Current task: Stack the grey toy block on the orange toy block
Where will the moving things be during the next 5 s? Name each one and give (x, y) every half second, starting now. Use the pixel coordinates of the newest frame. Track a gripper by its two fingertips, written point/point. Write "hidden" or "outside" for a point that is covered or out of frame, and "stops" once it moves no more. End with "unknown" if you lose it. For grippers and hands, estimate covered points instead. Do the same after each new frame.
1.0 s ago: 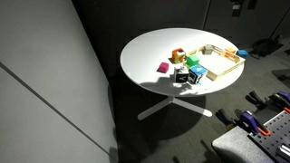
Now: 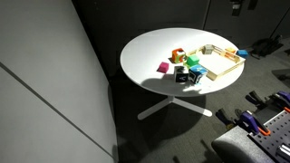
black robot gripper: (235, 15)/(251, 9) (232, 10)/(249, 6) (227, 14)/(243, 10) (225, 20)/(241, 17) (225, 22)/(241, 19) (225, 22)/(241, 19) (223, 28)/(239, 25) (221, 34)/(238, 31) (216, 40)/(232, 37) (212, 41)/(228, 39) (209, 44)/(224, 42)

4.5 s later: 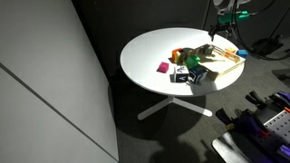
grey toy block: (208, 49) (208, 49) (208, 49) (208, 49) (208, 49) (208, 50) (210, 44) (217, 41) (227, 43) (233, 45) (234, 46)
black robot gripper: (212, 41)/(228, 39) (209, 44)/(224, 42) (206, 46)/(220, 45) (203, 48)/(217, 48) (203, 50)/(215, 49) (204, 50)/(213, 50) (205, 44)/(214, 44) (212, 41)/(222, 41) (223, 42)/(232, 43) (229, 45)/(238, 45) (229, 46)/(239, 46)

